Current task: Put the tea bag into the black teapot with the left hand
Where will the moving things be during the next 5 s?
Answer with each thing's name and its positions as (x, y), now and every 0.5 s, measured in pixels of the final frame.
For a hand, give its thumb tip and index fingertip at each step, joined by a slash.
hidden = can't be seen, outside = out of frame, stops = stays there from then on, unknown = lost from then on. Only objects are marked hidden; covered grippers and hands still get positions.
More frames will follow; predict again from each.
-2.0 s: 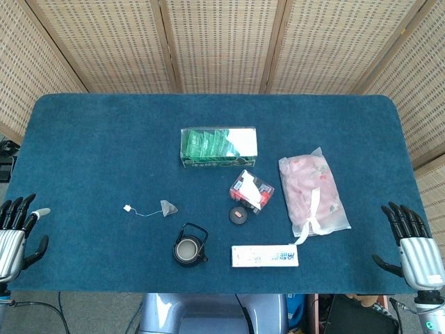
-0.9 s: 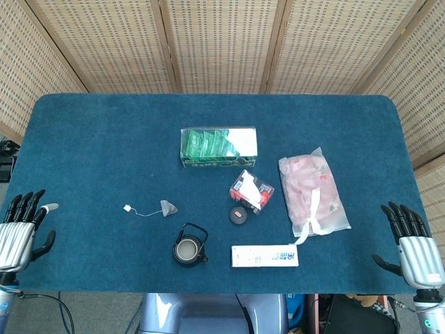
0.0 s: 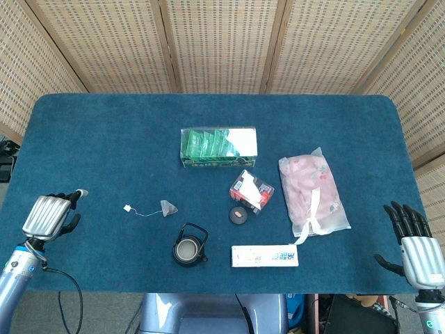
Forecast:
left robot hand: (79, 216)/(87, 193) (99, 209)/(108, 189) (111, 207)/(119, 191) (117, 209)/(122, 200) (116, 212)/(121, 203) (119, 212)/(123, 205) (122, 211)/(125, 204) (126, 211)/(129, 205) (127, 212)/(129, 207) (129, 212)/(130, 209) (136, 209)/(137, 206)
right robot hand: (376, 256)/(385, 207) (378, 256)/(387, 207) (378, 257)/(389, 207) (378, 257)/(389, 207) (380, 258)/(391, 208) (382, 259)/(394, 209) (384, 260)/(396, 210) stops

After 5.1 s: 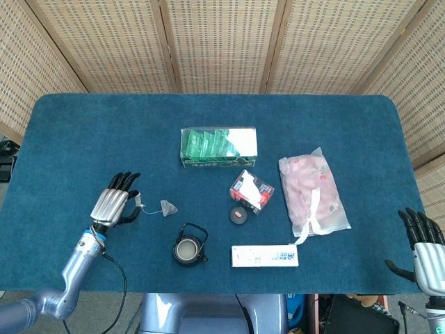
pyramid tea bag: (168, 208) (170, 202) (173, 219) (197, 211) (206, 217) (202, 243) (209, 233) (202, 247) (205, 248) (203, 250) (199, 249)
left robot hand: (138, 208)/(139, 205) (149, 205)/(150, 201) (163, 202)/(164, 198) (181, 206)/(183, 202) (196, 213)/(198, 210) (197, 220)/(199, 217) (196, 230)/(198, 228) (194, 236)/(197, 233) (187, 240)/(189, 237) (179, 239)/(181, 236) (168, 237)/(170, 233)

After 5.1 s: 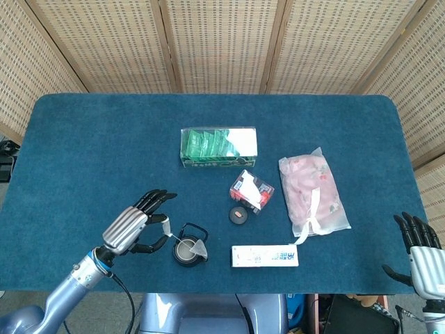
pyramid tea bag: (199, 249) (192, 246) (186, 248) stops
left robot hand: (166, 237)/(168, 233) (158, 233)/(160, 230) (157, 241)/(159, 237) (155, 247)/(162, 239) (148, 246)/(160, 230) (147, 247)/(162, 232) (154, 253)/(172, 243) (162, 256)/(179, 247) (168, 258)/(185, 248) stops

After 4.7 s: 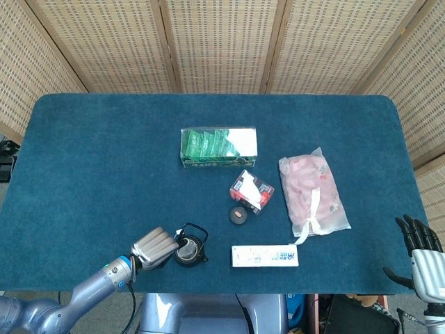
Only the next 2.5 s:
left robot hand: (170, 255)/(186, 244) (172, 260)/(187, 249) (172, 260)/(187, 250) (170, 251)/(192, 235) (114, 225)/(131, 203) (64, 221)/(78, 196)

